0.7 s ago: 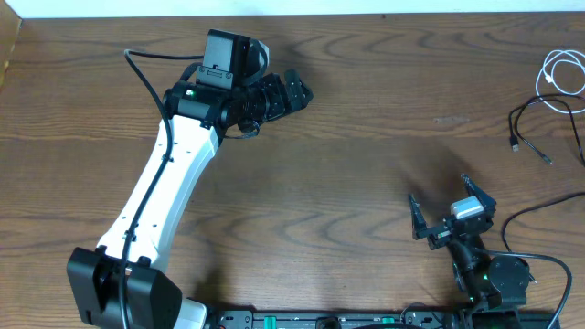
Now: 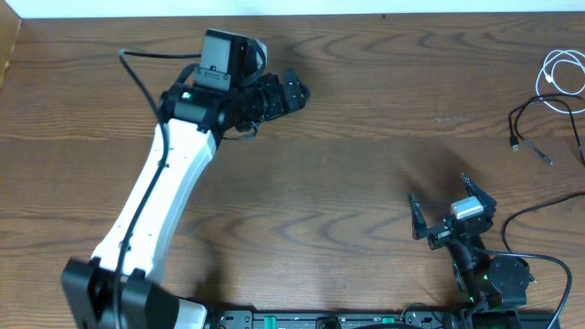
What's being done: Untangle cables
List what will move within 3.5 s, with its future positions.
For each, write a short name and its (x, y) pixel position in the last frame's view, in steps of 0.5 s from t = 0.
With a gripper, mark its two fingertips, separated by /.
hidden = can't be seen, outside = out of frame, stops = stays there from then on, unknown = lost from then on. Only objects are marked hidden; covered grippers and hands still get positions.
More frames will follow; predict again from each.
robot's left gripper: (269, 106)/(308, 91) (168, 119)/(220, 109) (152, 152)/(206, 151) (174, 178)/(221, 178) (174, 186)/(221, 185) stops

